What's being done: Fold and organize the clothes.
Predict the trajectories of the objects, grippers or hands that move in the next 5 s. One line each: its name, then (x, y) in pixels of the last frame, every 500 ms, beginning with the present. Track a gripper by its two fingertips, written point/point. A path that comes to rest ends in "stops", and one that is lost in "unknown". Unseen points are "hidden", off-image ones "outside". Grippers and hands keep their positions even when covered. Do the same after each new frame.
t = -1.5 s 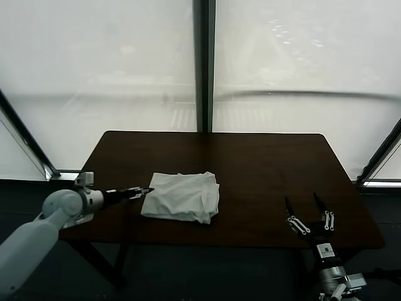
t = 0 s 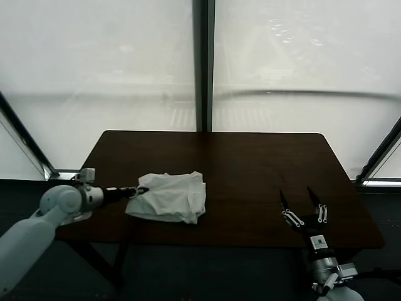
white T-shirt with red print: (168, 198) (137, 190) (105, 182) (123, 186) (140, 190) (147, 191) (148, 191) (149, 192) (161, 190) (193, 188) (210, 186)
left gripper: (148, 191)/(149, 189) (134, 182)/(135, 180) (120, 172)/(122, 171) (125, 166)/(135, 166) (129, 159)/(148, 161) (127, 157)/(150, 159) (123, 159)/(146, 161) (120, 161)/(144, 163) (119, 165)/(143, 166) (121, 166)/(144, 167) (119, 169)/(142, 172)
right gripper: (280, 190)/(308, 186) (274, 187)/(301, 183) (269, 183)/(295, 180) (241, 190)/(263, 187) (212, 196)/(231, 195) (185, 196)/(196, 198) (170, 193)/(174, 199) (175, 195)/(177, 198) (191, 193)/(191, 195) (223, 187)/(223, 189) (250, 185)/(256, 187)

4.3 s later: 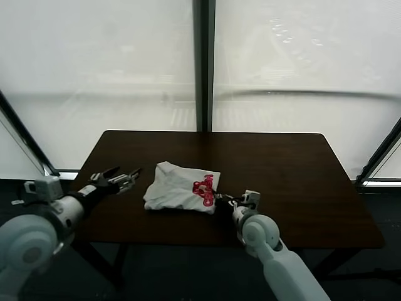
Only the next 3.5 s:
white T-shirt with red print: (182, 189) (210, 186) stops
left gripper: (120, 166)/(143, 167) (122, 166)/(145, 167) (113, 175)/(137, 179) (104, 184)/(130, 191) (97, 194)/(124, 204) (96, 211)/(123, 218) (94, 217)/(122, 223) (93, 220)/(121, 224)
right gripper: (212, 190)/(212, 192) (239, 183)/(240, 186) (266, 188)/(280, 189) (293, 193)/(319, 193) (314, 200)/(350, 200) (309, 219)/(343, 218) (304, 227)/(337, 226) (301, 230)/(334, 230)

